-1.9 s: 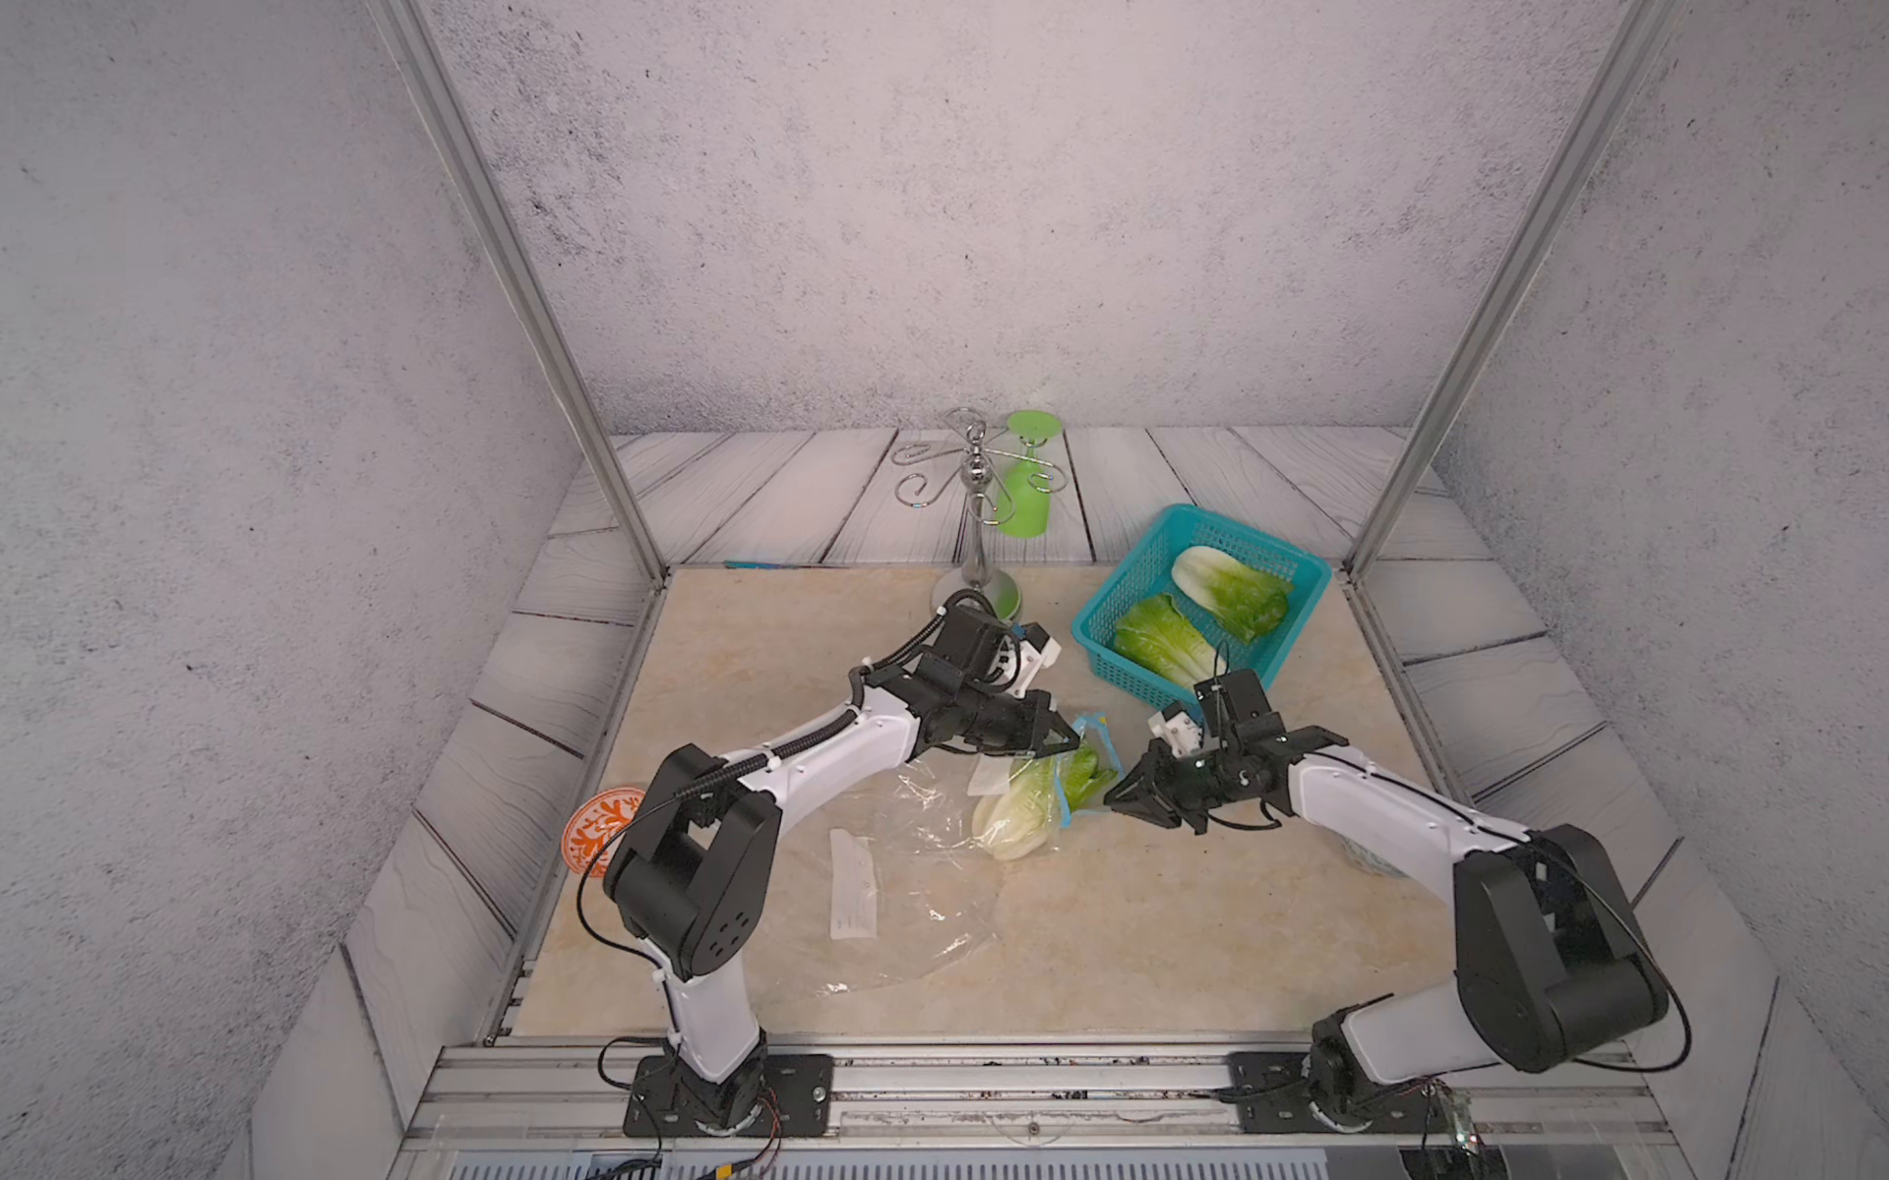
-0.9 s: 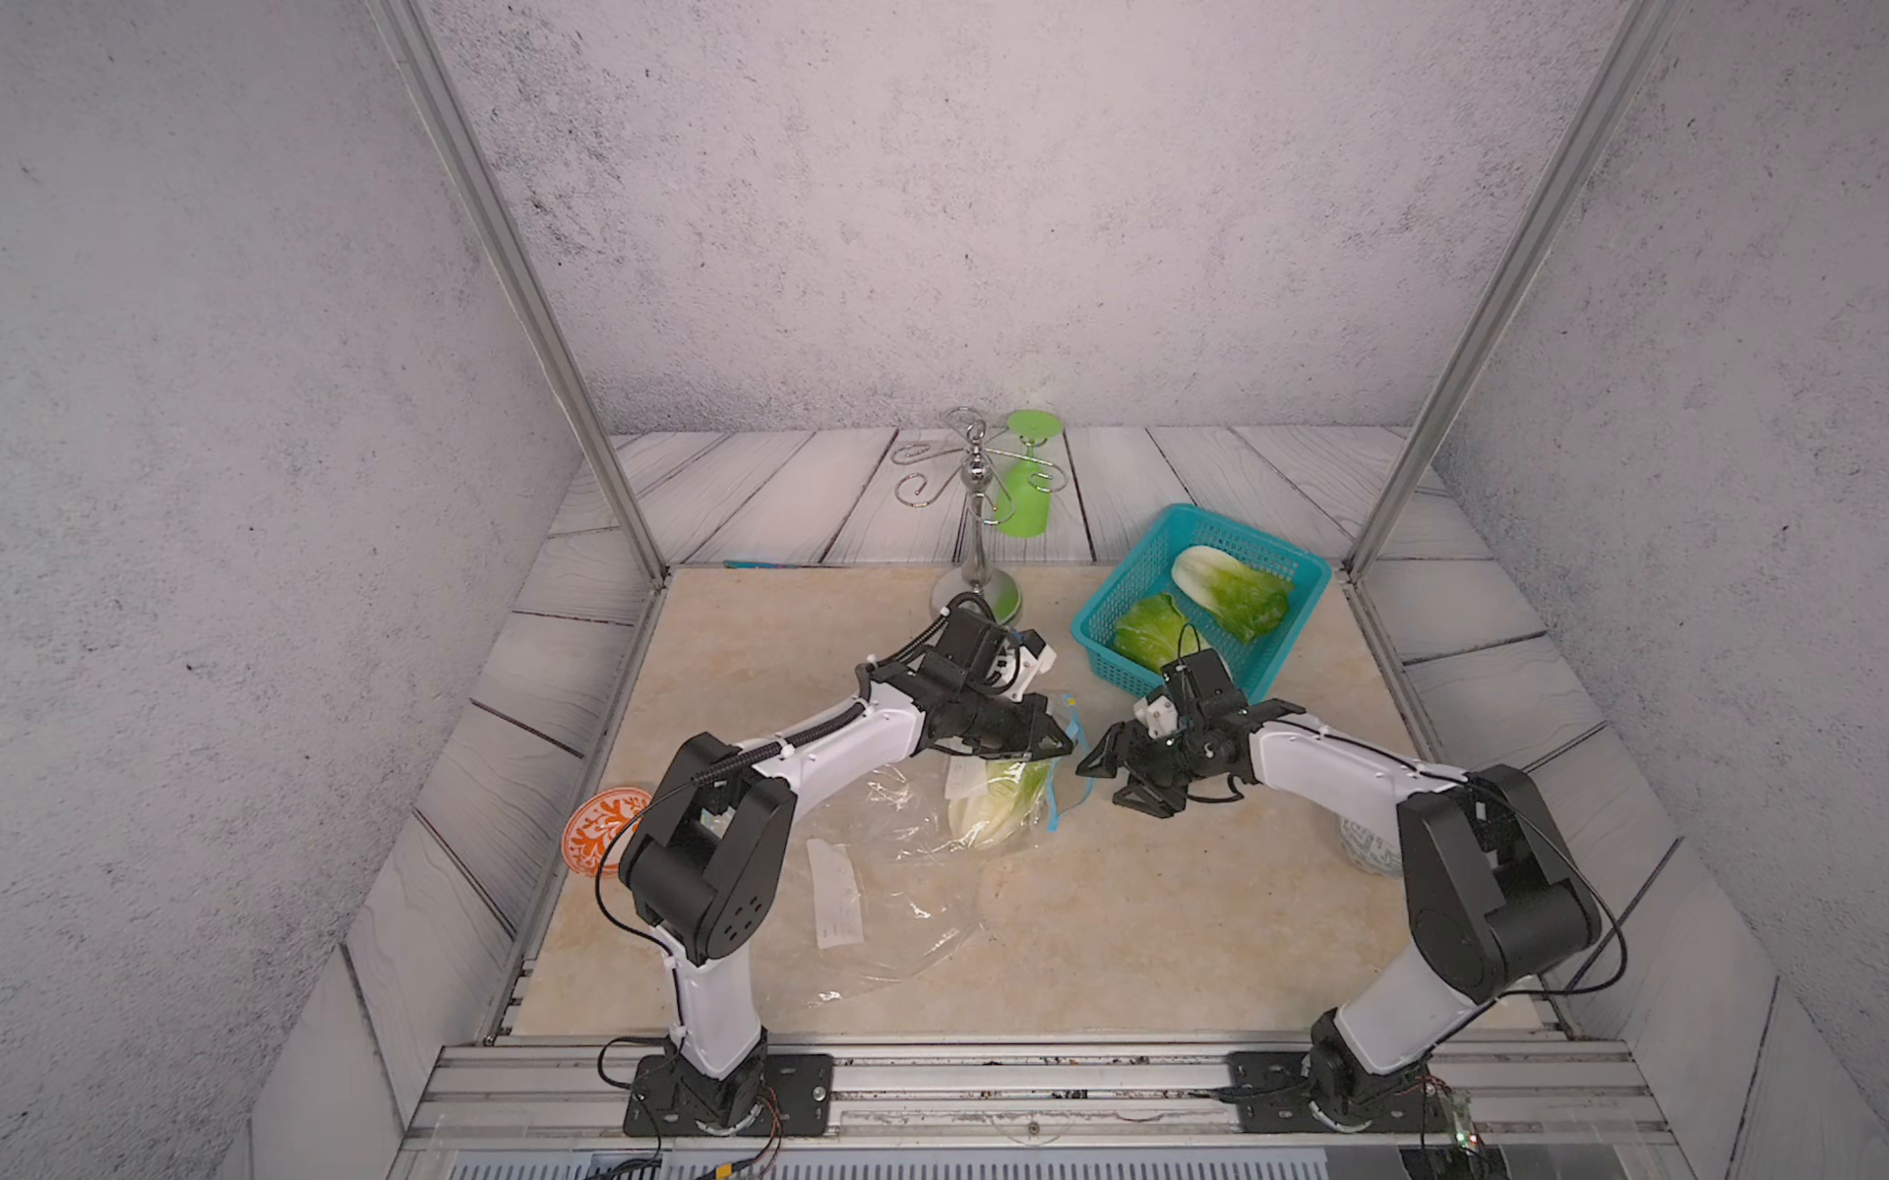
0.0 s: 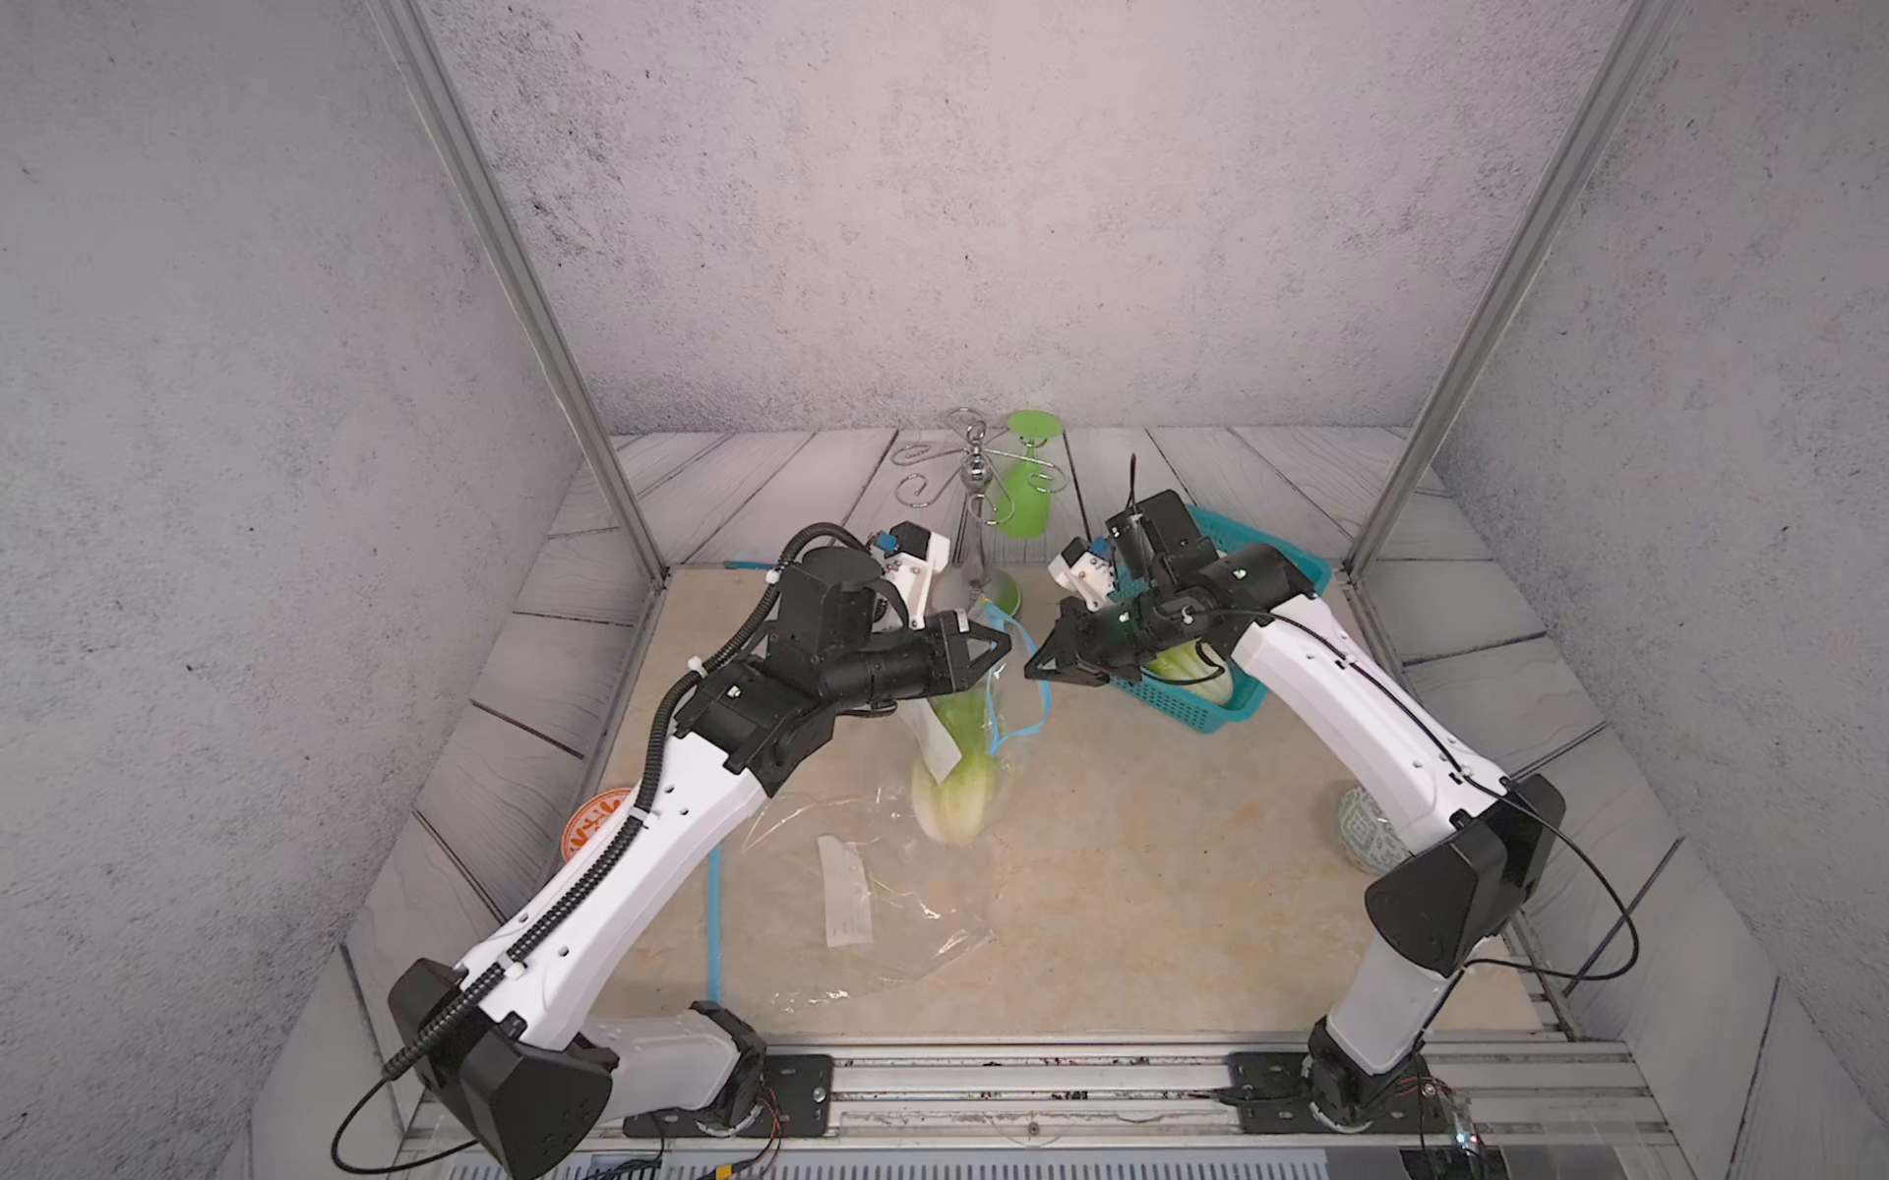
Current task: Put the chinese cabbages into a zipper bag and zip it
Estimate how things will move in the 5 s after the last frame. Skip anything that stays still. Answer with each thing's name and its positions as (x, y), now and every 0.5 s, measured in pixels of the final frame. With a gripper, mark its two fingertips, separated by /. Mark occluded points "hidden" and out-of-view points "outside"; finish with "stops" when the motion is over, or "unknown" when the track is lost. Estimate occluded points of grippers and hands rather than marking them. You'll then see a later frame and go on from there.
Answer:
chinese cabbage: (953, 767) (992, 802) (989, 775) (948, 774) (897, 780) stops
chinese cabbage: (1172, 646) (1172, 646) (1172, 646) (1172, 649) (1172, 653) (1172, 653) (1168, 650) (1162, 643) (1143, 633) (1100, 621) (1056, 610)
clear zipper bag with blue zip: (965, 732) (998, 776) (990, 727) (966, 734) (938, 755) (925, 763) (924, 761) (924, 761) (920, 763) (911, 767) (902, 772)
robot's left gripper: (1007, 642)/(1008, 642) (1004, 679)/(1005, 679) (1003, 655)/(1004, 655) (942, 629)/(943, 628) (1000, 709)/(1001, 709) (1004, 690)/(1006, 690) (1005, 694)/(1006, 694) (1005, 695)/(1006, 695) (1005, 694)/(1006, 694) (1004, 692)/(1005, 692) (996, 670)/(997, 670)
robot's right gripper: (1026, 672)/(1027, 672) (1052, 735)/(1053, 736) (1049, 665)/(1049, 665) (986, 652)/(986, 653) (1066, 717)/(1088, 730) (1167, 595)/(1236, 605) (1141, 654)/(1204, 654) (1158, 658)/(1175, 660) (1172, 609)/(1186, 615) (1159, 605)/(1167, 613) (1053, 620)/(1058, 626)

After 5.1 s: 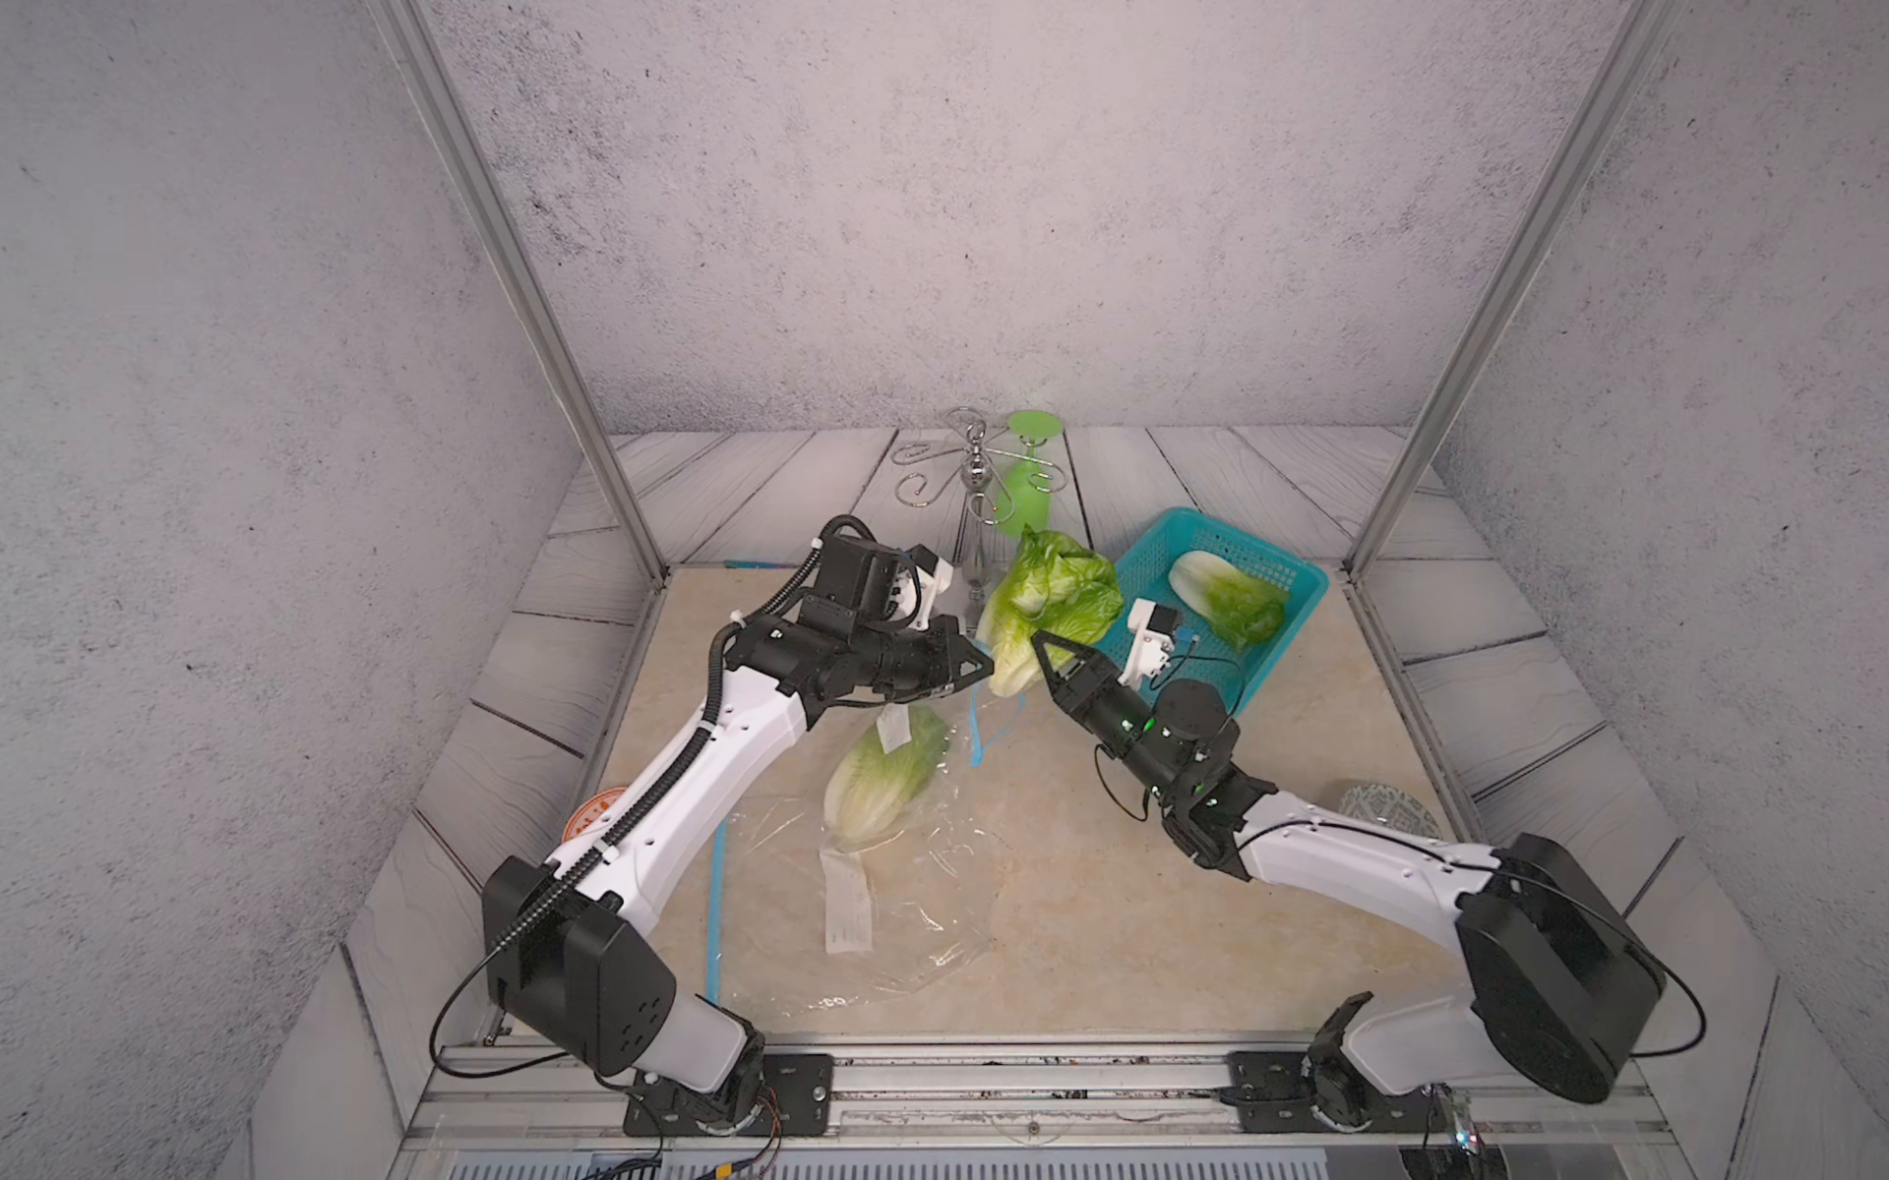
chinese cabbage: (886, 779) (880, 776) (875, 772) (869, 771) (862, 773) (844, 778) (828, 786) stops
chinese cabbage: (1048, 608) (1031, 641) (1014, 675) (996, 703) (974, 706) (945, 710) (961, 732) (992, 760) (1002, 777) (992, 785) (1021, 754)
clear zipper bag with blue zip: (900, 773) (898, 770) (896, 767) (894, 764) (890, 765) (878, 769) (857, 782) (847, 791) stops
empty clear zipper bag with blue zip: (847, 900) (845, 901) (843, 902) (841, 903) (841, 903) (840, 903) (828, 901) (816, 900) (815, 900) (806, 900) (796, 898)
robot's left gripper: (992, 669)/(994, 668) (988, 656)/(989, 656) (983, 663)/(984, 662) (987, 669)/(988, 668) (988, 672)/(989, 671) (984, 683)/(985, 683) (940, 711)/(942, 711) (937, 715)/(939, 715) (938, 717)/(940, 717) (937, 721)/(938, 720) (920, 701)/(921, 700)
robot's right gripper: (1035, 637)/(1040, 642) (1004, 686)/(1017, 693) (984, 731)/(1028, 735) (1010, 716)/(1056, 716) (995, 718)/(1014, 721) (969, 726)/(973, 728) (951, 740)/(976, 746) (998, 726)/(1049, 725) (1022, 769)/(1077, 771) (1019, 762)/(1034, 762) (1036, 739)/(1037, 740)

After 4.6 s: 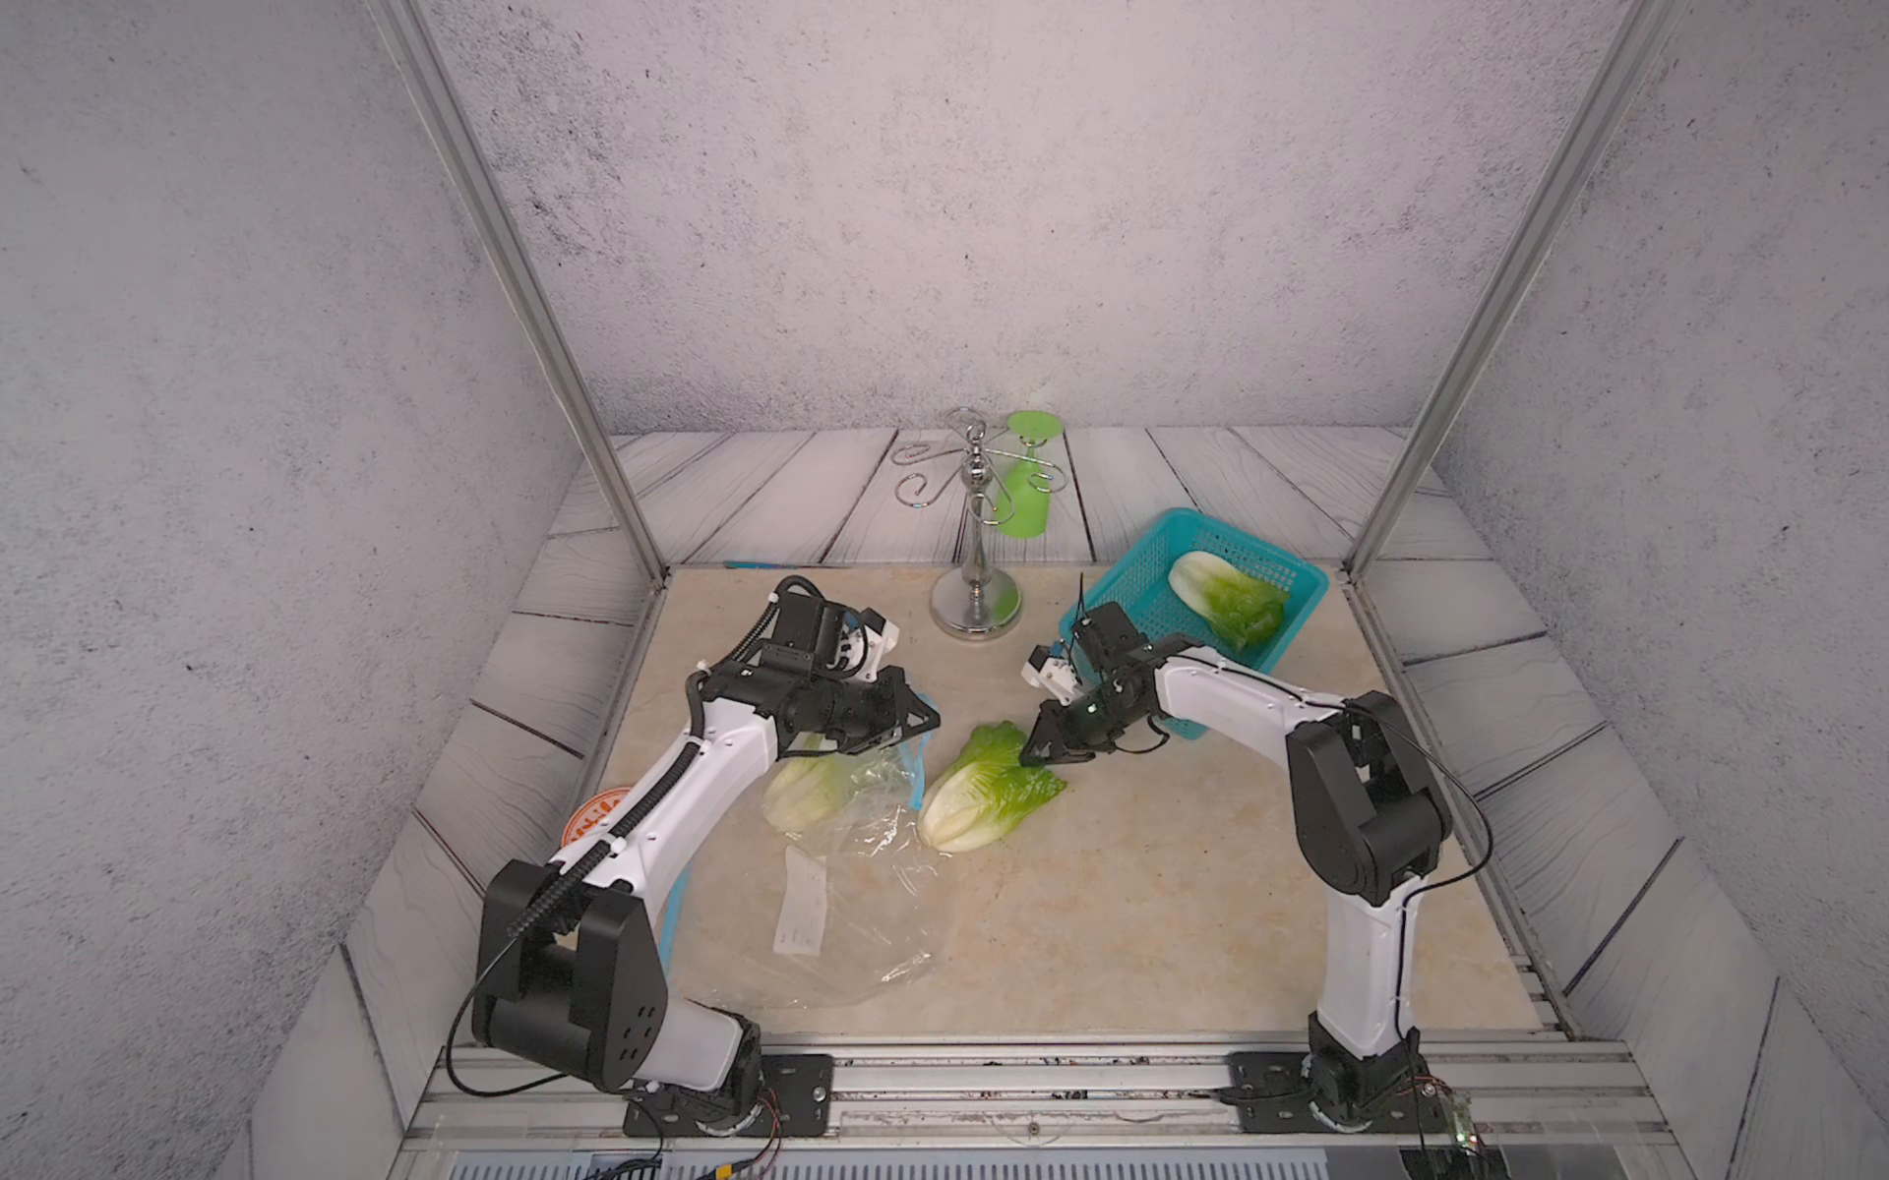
chinese cabbage: (818, 788) (818, 783) (818, 782) (818, 782) (820, 782) (823, 784) (849, 786) (905, 772) (915, 768) (926, 765) (935, 761)
chinese cabbage: (989, 788) (1026, 748) (1050, 759) (1045, 808) (1042, 800) (1042, 740) (991, 723) (969, 740) (978, 733) (987, 726) (993, 720)
clear zipper bag with blue zip: (841, 791) (839, 781) (839, 779) (844, 779) (847, 782) (849, 782) (866, 774) (911, 758) (924, 753) (936, 748) (946, 743)
robot's left gripper: (936, 720)/(937, 720) (919, 701)/(920, 701) (920, 700)/(922, 700) (929, 700)/(930, 700) (942, 704)/(943, 703) (936, 712)/(937, 712) (952, 696)/(954, 695) (981, 687)/(982, 687) (974, 649)/(975, 649) stops
robot's right gripper: (1020, 763)/(1027, 763) (1040, 728)/(1041, 728) (1053, 726)/(1055, 727) (1058, 771)/(1101, 789) (1059, 793)/(1076, 800) (1069, 732)/(1072, 734) (997, 709)/(999, 712) (966, 714)/(977, 723) (963, 667)/(989, 695) (1090, 647)/(1110, 667) (1055, 748)/(1072, 766)

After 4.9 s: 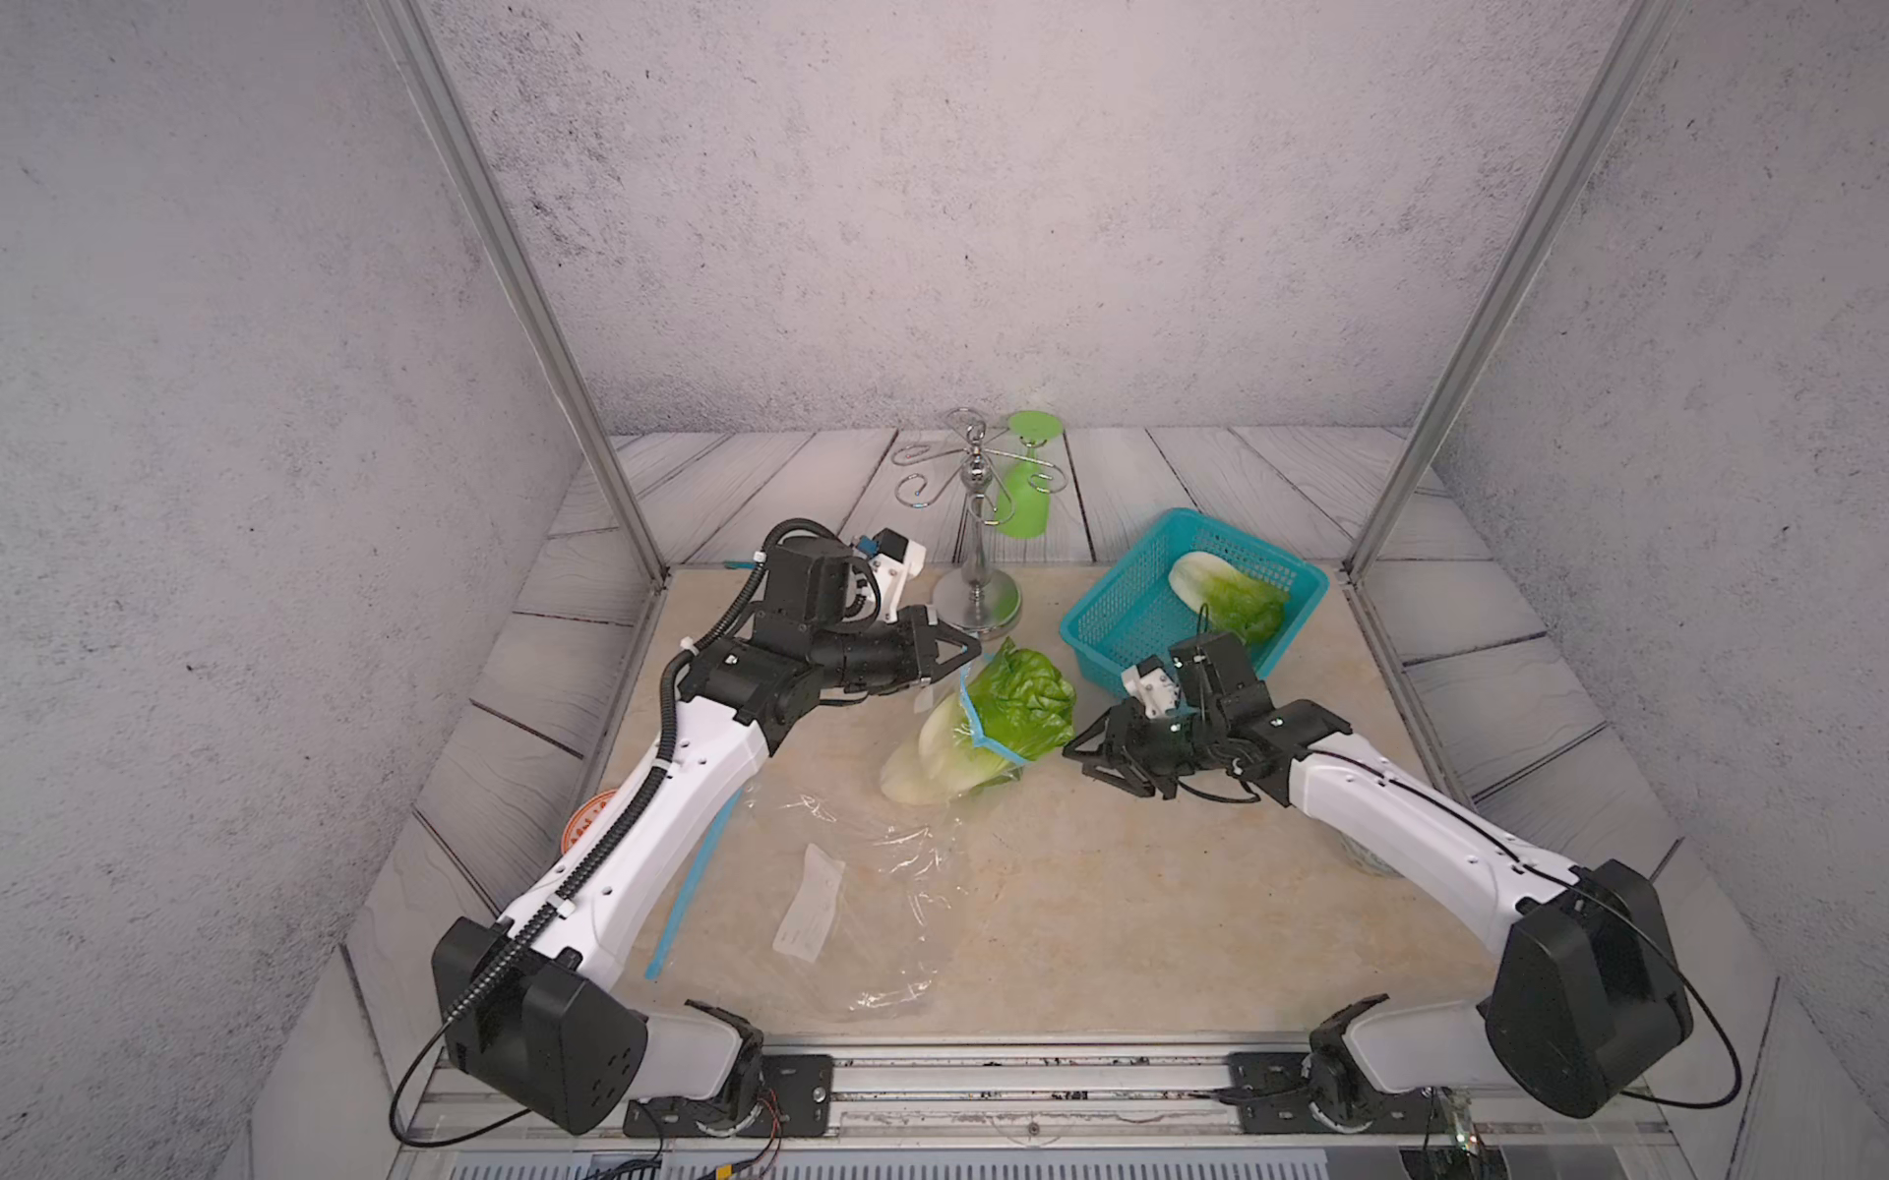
chinese cabbage: (936, 761) (930, 758) (918, 743) (928, 752) (936, 758) (936, 758) (931, 755) (945, 760) (985, 775) (1001, 772) (1001, 770)
clear zipper bag with blue zip: (948, 743) (939, 740) (930, 735) (943, 739) (953, 743) (953, 743) (947, 742) (959, 736) (996, 731) (1015, 732) (1015, 722)
robot's left gripper: (977, 646)/(978, 646) (985, 652)/(986, 652) (986, 653)/(987, 652) (983, 654)/(984, 654) (960, 657)/(961, 657) (961, 660)/(962, 659) (973, 660)/(974, 660) (974, 666)/(975, 665) (972, 645)/(973, 644) (974, 657)/(999, 650) (919, 714)/(956, 729)
robot's right gripper: (1065, 751)/(1083, 768) (1016, 718)/(1033, 735) (988, 727)/(1002, 740) (990, 725)/(991, 726) (1023, 658)/(1024, 658) (1053, 729)/(1074, 745) (990, 729)/(1010, 747) (988, 722)/(989, 723) (1035, 664)/(1036, 665) (1062, 685)/(1063, 686) (1063, 665)/(1064, 666)

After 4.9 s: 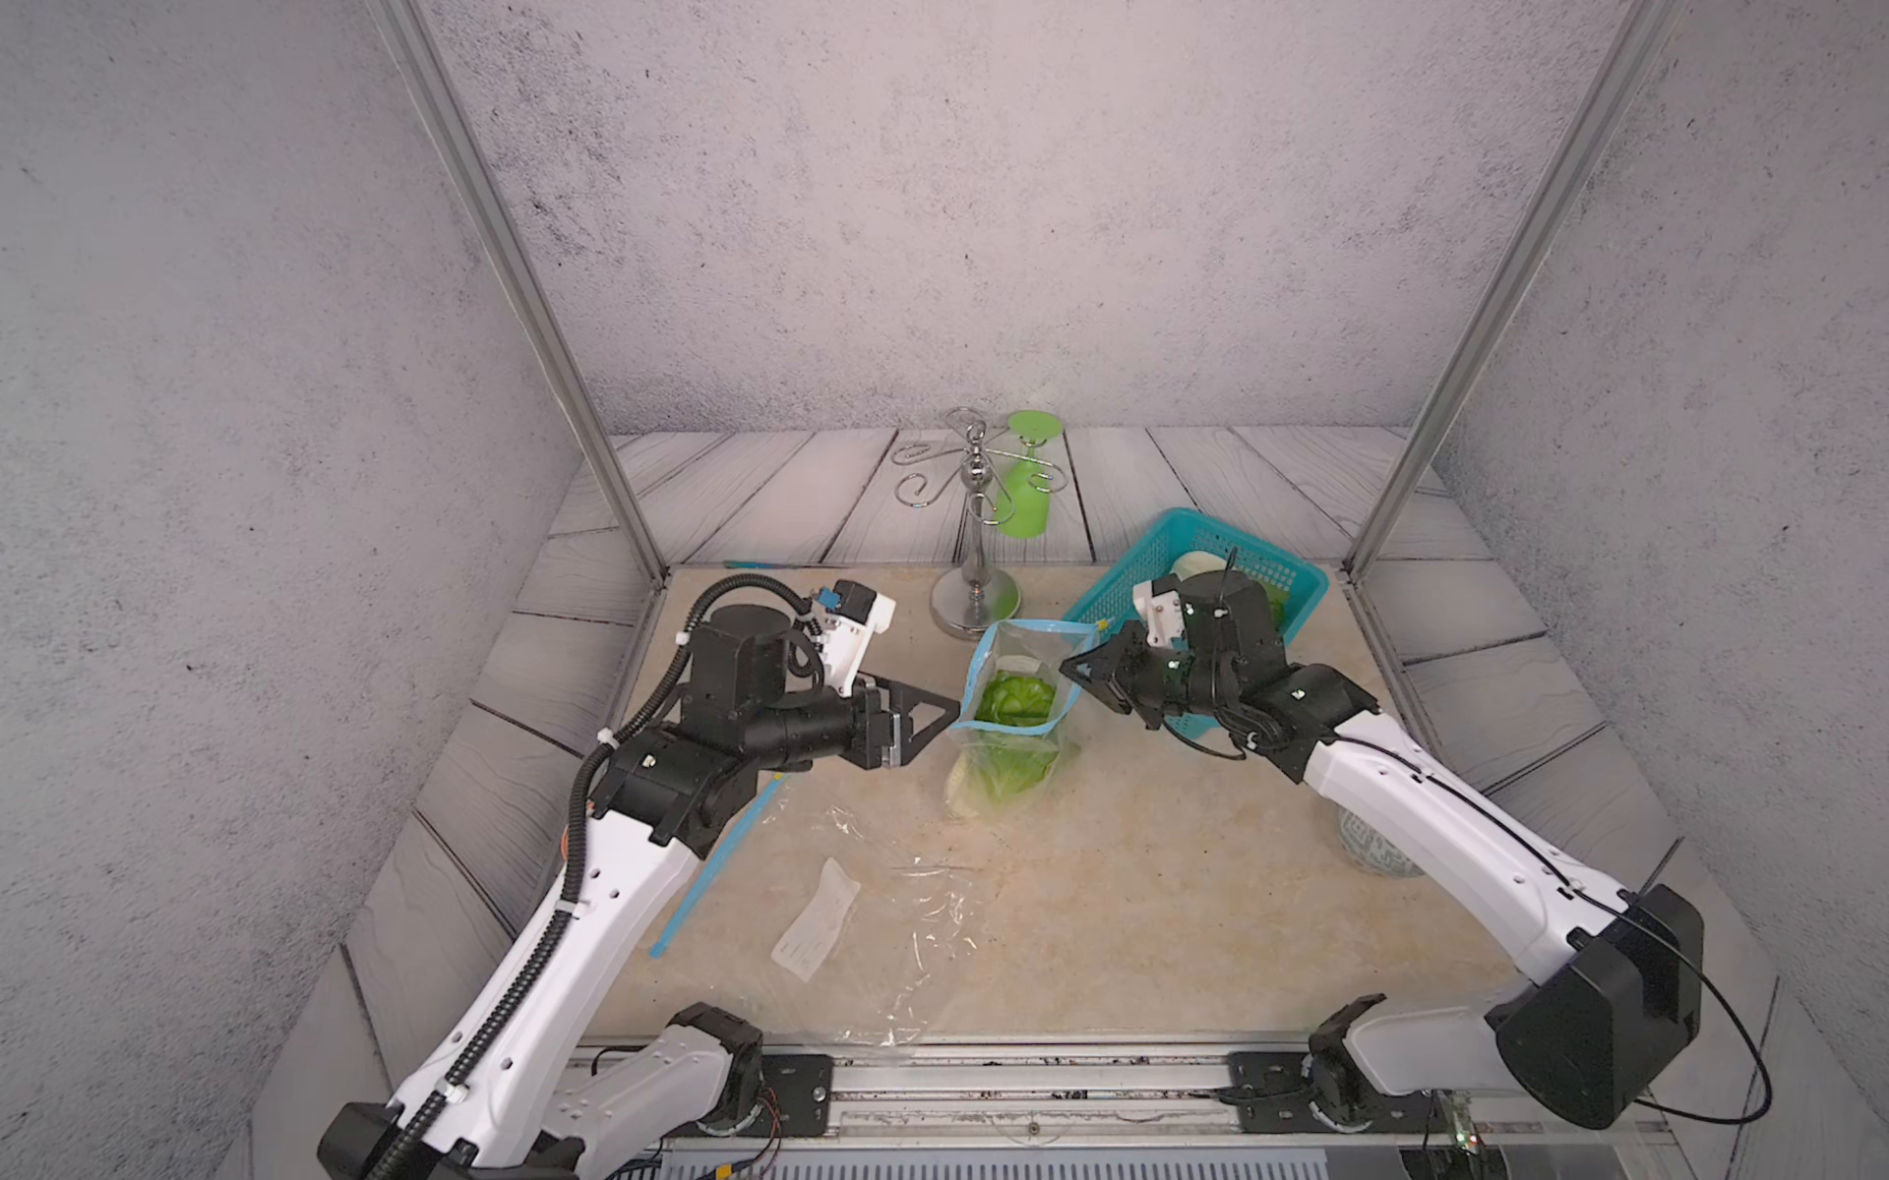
chinese cabbage: (1001, 770) (1001, 768) (1001, 767) (985, 779) (982, 788) (976, 775) (965, 755) (1021, 767) (1060, 805) stops
chinese cabbage: (1012, 735) (1015, 730) (1018, 726) (1007, 743) (1005, 755) (1000, 747) (989, 735) (1048, 764) (1089, 802) stops
clear zipper bag with blue zip: (1015, 723) (1015, 721) (1015, 720) (1002, 726) (999, 732) (993, 726) (980, 717) (1030, 743) (1063, 770) (1055, 775) (1048, 780)
robot's left gripper: (921, 695)/(959, 708) (937, 705)/(964, 721) (973, 709)/(975, 710) (972, 691)/(973, 692) (975, 690)/(976, 691) (973, 690)/(974, 691) (911, 647)/(912, 647) (904, 670)/(907, 671) (1005, 608)/(1044, 648) (1101, 653)/(1125, 689) (1119, 666)/(1135, 696)
robot's right gripper: (1063, 666)/(1064, 667) (1062, 661)/(1063, 662) (1065, 645)/(1073, 655) (1137, 631)/(1161, 633) (1087, 655)/(1103, 635) (1070, 639)/(1071, 630) (1100, 628)/(1100, 627) (1147, 668)/(1148, 667) (1143, 680)/(1143, 680) (1129, 688)/(1130, 687) (1126, 693)/(1127, 692)

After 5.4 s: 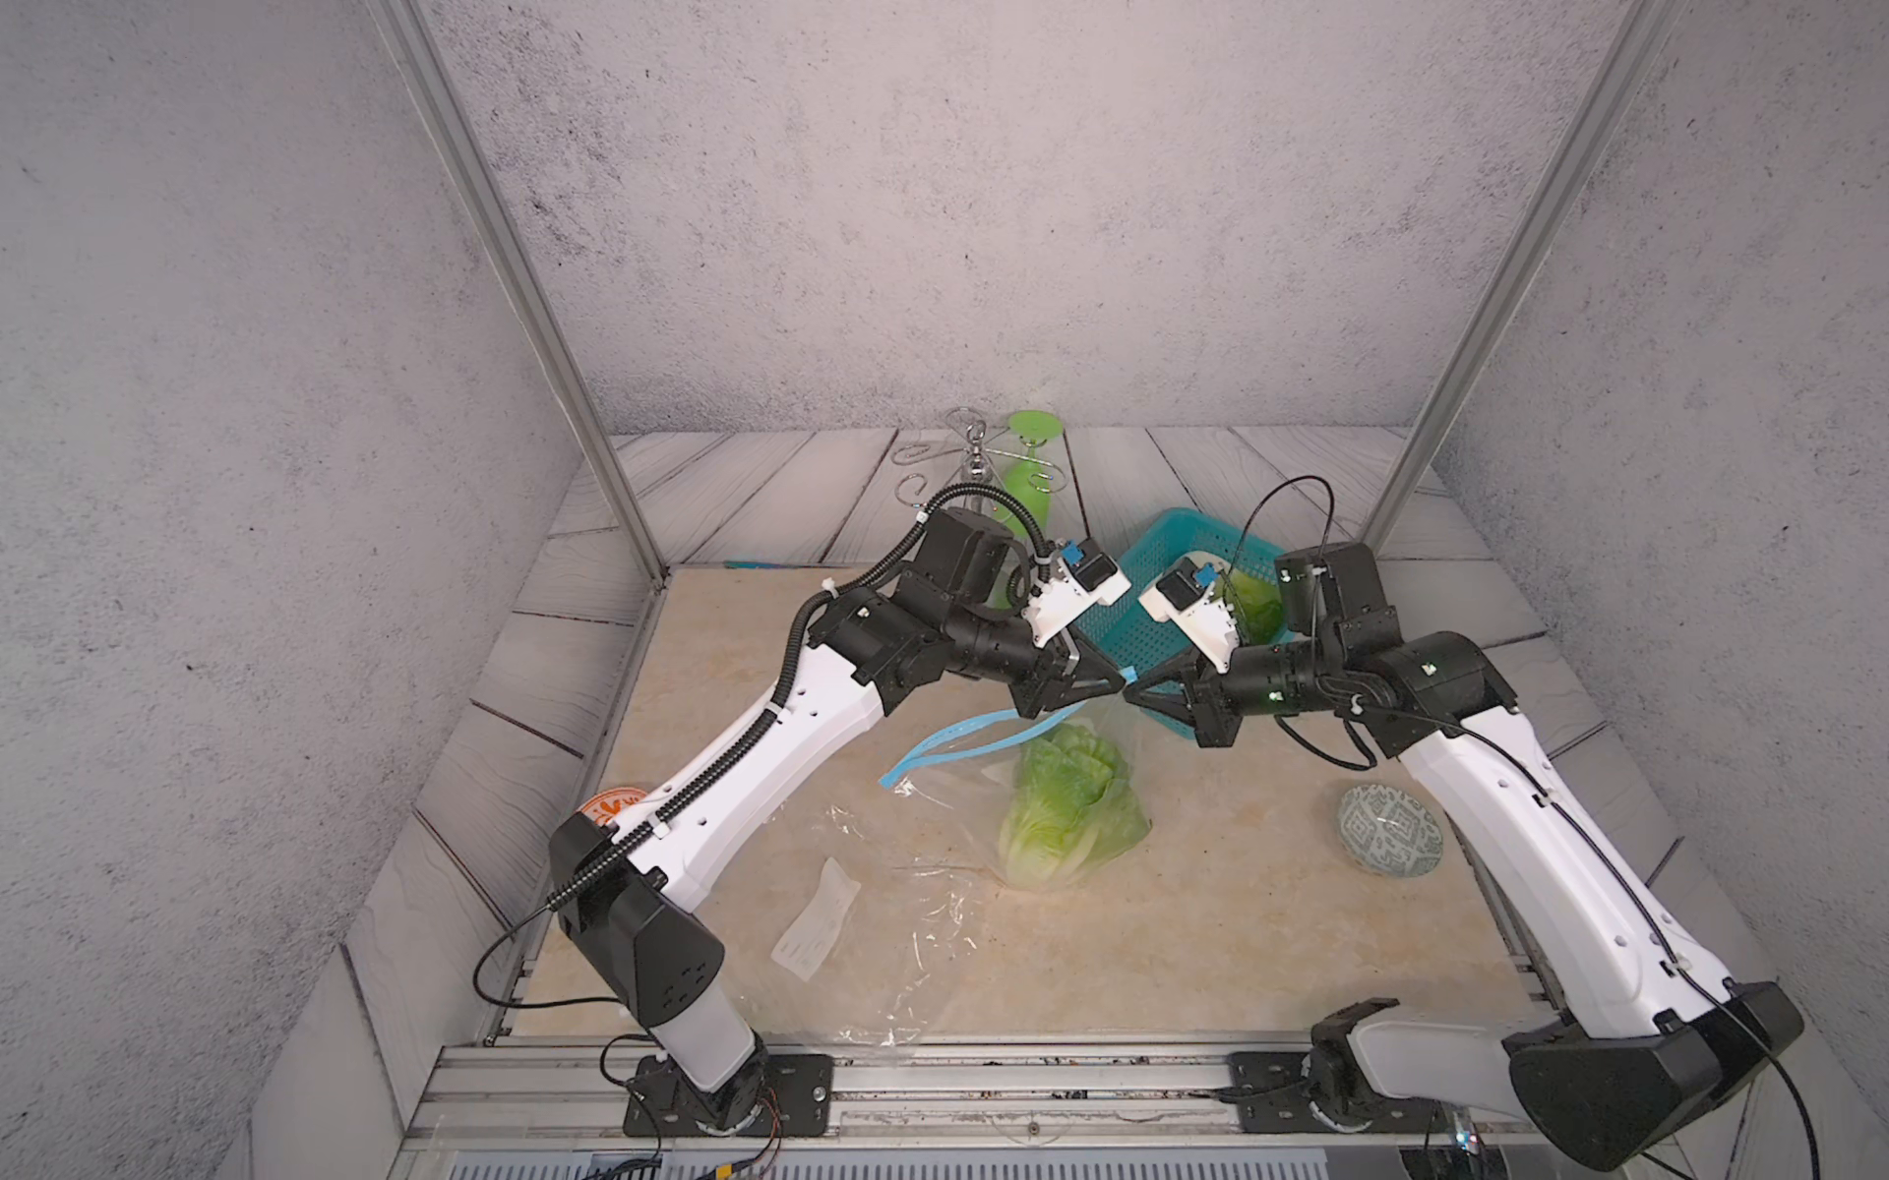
chinese cabbage: (1060, 808) (1060, 808) (1060, 808) (1057, 805) (1083, 776) (1108, 751) (1119, 737) (1128, 746) (1083, 749) (1023, 799) (968, 829)
chinese cabbage: (1083, 799) (1083, 799) (1083, 799) (1080, 794) (1107, 761) (1131, 734) (1142, 723) (1148, 729) (1104, 735) (1048, 782) (1006, 805)
clear zipper bag with blue zip: (1042, 785) (1042, 785) (1042, 785) (1033, 779) (1074, 755) (1106, 727) (1113, 714) (1122, 720) (1071, 729) (1029, 765) (992, 788)
robot's left gripper: (1115, 672)/(1122, 685) (1119, 678)/(1122, 683) (1113, 675)/(1116, 680) (1090, 679)/(1094, 685) (1058, 695)/(1062, 701) (1004, 749)/(1008, 755) (1002, 753)/(1008, 759) (1006, 762)/(1022, 778) (1027, 727)/(1046, 744) (1016, 733)/(1018, 733) (1085, 713)/(1090, 710)
robot's right gripper: (1126, 694)/(1126, 693) (1119, 693)/(1124, 686) (1114, 688)/(1115, 687) (1108, 685)/(1109, 684) (1138, 649)/(1138, 648) (1166, 615)/(1167, 614) (1171, 609)/(1172, 609) (1165, 608)/(1166, 608) (1130, 625)/(1131, 625) (1122, 623)/(1149, 620) (1214, 630)/(1267, 644)

